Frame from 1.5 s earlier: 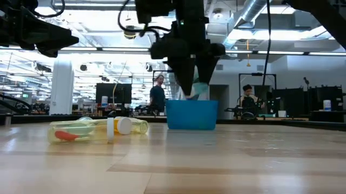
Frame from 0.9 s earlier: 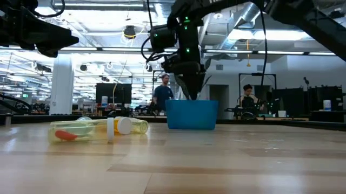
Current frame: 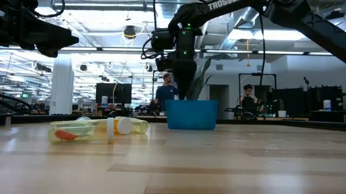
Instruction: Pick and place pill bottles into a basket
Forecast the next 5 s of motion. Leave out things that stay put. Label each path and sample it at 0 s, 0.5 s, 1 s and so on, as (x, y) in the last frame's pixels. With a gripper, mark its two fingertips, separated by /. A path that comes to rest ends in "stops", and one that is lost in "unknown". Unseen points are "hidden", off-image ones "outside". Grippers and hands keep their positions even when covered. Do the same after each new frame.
robot's left gripper: (79, 41)/(72, 36) (79, 41)/(72, 36) (79, 41)/(72, 36) (79, 41)/(72, 36) (79, 41)/(72, 36) (79, 41)/(72, 36) (79, 41)/(72, 36) (79, 38)/(72, 29) (80, 40)/(75, 31) (79, 36)/(74, 26) (81, 38)/(73, 29)
robot's right gripper: (181, 100)/(180, 101) (176, 100)/(176, 101) (178, 105)/(177, 104) (181, 96)/(180, 96) (187, 49)/(188, 61) outside/(183, 15) (184, 33)/(183, 48) (215, 65)/(217, 80) (225, 95)/(232, 101) (222, 81)/(220, 90) (241, 81)/(235, 92)

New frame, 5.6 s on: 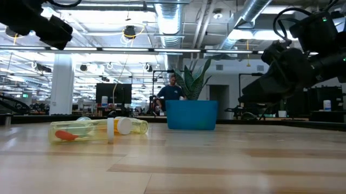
robot's left gripper: (73, 39)/(59, 30) (86, 49)/(73, 47) (92, 51)/(81, 44) (97, 67)/(76, 64) (91, 48)/(55, 40) (110, 63)/(85, 65) (111, 59)/(82, 52) (111, 58)/(78, 53) (100, 65)/(73, 51) (97, 71)/(88, 53) (97, 87)/(86, 69)

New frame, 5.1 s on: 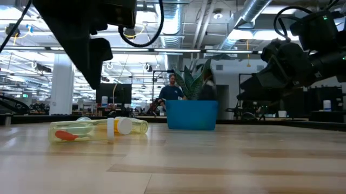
robot's left gripper: (98, 88)/(87, 73) (100, 89)/(98, 81) (97, 89)/(100, 83) (90, 90)/(97, 84) (89, 102)/(86, 99) (88, 108)/(85, 109) (86, 116)/(81, 119) (88, 116)/(82, 120) (89, 116)/(81, 121) (90, 116)/(82, 121) (92, 112)/(86, 116)
robot's right gripper: (240, 88)/(237, 98) (240, 87)/(236, 98) (268, 81)/(245, 94) stops

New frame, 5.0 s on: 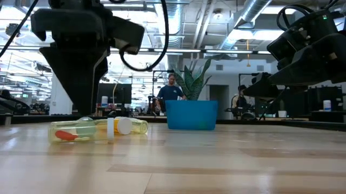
robot's left gripper: (92, 112)/(86, 116) (87, 110)/(82, 116) (88, 114)/(84, 122) (87, 114)/(85, 122) (88, 115)/(87, 122) (88, 115)/(87, 122) (88, 115)/(87, 123) (88, 115)/(88, 123) (85, 125)/(85, 133) stops

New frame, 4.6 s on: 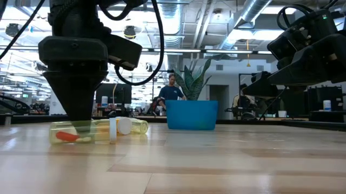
robot's left gripper: (86, 126)/(85, 135) (86, 126)/(85, 133) (98, 89)/(96, 95) (103, 86)/(102, 91) (96, 95)/(93, 100) (95, 93)/(90, 99) (95, 94)/(93, 102) (101, 95)/(100, 103) (102, 101)/(96, 101) (96, 99)/(91, 100) (96, 94)/(94, 97)
robot's right gripper: (268, 82)/(244, 92) (268, 81)/(244, 92) (264, 76)/(240, 88) (264, 77)/(240, 88) (264, 76)/(240, 88) (262, 74)/(239, 87) stops

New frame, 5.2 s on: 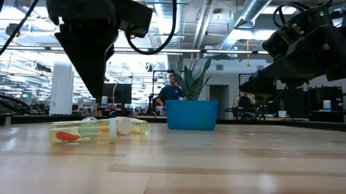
robot's left gripper: (101, 93)/(98, 98) (116, 79)/(115, 83) (101, 92)/(103, 97) (99, 97)/(102, 103) (94, 110)/(94, 116) (93, 112)/(92, 120) (91, 124)/(90, 131) (95, 124)/(94, 131) stops

